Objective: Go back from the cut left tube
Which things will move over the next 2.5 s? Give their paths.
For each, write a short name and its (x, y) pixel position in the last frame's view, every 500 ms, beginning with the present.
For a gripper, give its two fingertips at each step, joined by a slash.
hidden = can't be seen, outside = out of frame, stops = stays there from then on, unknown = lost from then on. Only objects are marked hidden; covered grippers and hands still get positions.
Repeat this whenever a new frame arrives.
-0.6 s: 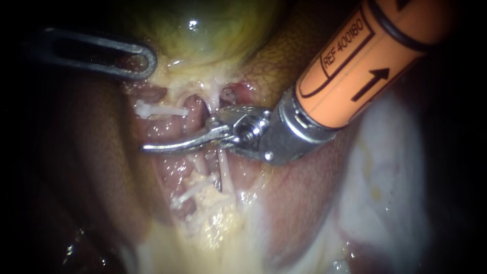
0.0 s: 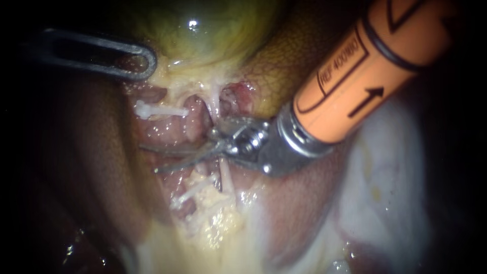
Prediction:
green gallbladder: (198, 32) (198, 32) (198, 32) (200, 33) (208, 39) (215, 43)
left gripper: (156, 62)/(154, 68) (155, 63)/(153, 69) (155, 64)/(153, 70) (158, 65)/(156, 72) (174, 73)/(171, 79) (190, 81)/(187, 88)
right gripper: (139, 147)/(154, 170) (193, 140)/(204, 176) (248, 134)/(253, 182) (286, 130)/(289, 184) (295, 129)/(298, 183) (296, 129)/(299, 184)

